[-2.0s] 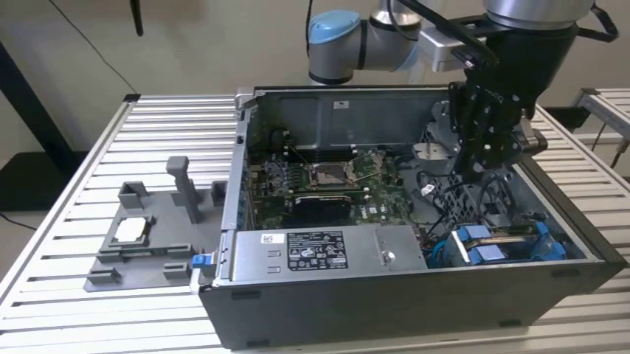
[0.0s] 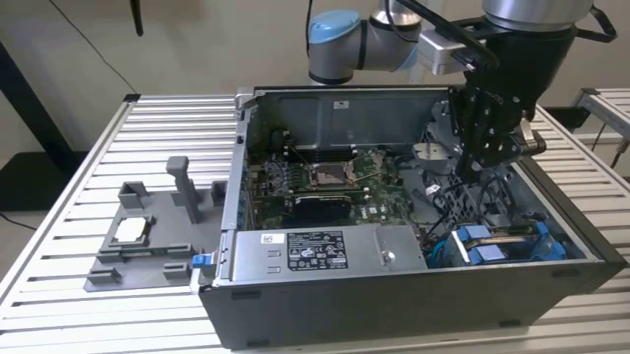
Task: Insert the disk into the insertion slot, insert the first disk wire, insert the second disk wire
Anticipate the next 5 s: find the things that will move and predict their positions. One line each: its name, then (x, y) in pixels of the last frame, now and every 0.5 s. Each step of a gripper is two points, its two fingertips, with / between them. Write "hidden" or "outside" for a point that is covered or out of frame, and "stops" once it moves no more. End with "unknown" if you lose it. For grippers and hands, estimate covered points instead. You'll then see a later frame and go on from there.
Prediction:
black disk cable with connector: (446, 197) (446, 197) (446, 197) (447, 197) (449, 199) (453, 201) (458, 204) (462, 207) stops
gripper: (464, 177)/(466, 180) (463, 176)/(467, 180) (463, 177)/(469, 184) (465, 180)/(468, 183) (470, 186)/(472, 189) (477, 194)/(480, 197) (485, 202)/(488, 206) (493, 211)/(497, 215) (502, 221)/(506, 225) stops

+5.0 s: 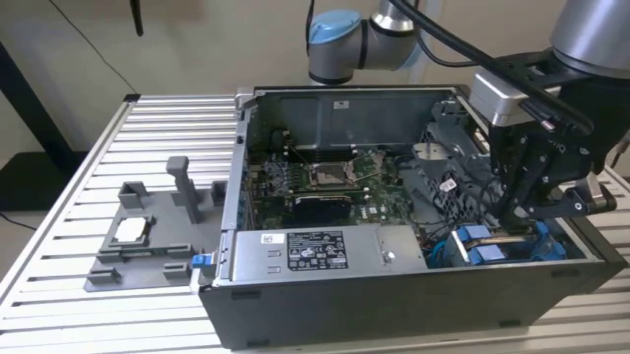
gripper: (502, 217)/(505, 221) (501, 219)/(504, 223) (495, 211)/(498, 215) (491, 202)/(493, 206) (492, 203)/(494, 207) (493, 205)/(495, 209) (495, 207)/(497, 212) (494, 211)/(497, 215) (501, 211)/(504, 215) stops

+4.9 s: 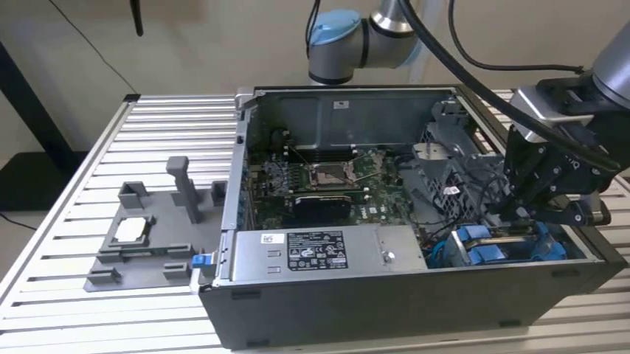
gripper: (503, 213)/(505, 217) (503, 216)/(505, 220) (502, 218)/(504, 222) (502, 219)/(504, 223) (502, 220)/(504, 224) (502, 222)/(504, 226) (501, 224)/(503, 228) (500, 220)/(504, 230) (503, 215)/(507, 225) (506, 210)/(511, 220) (509, 206)/(514, 216)

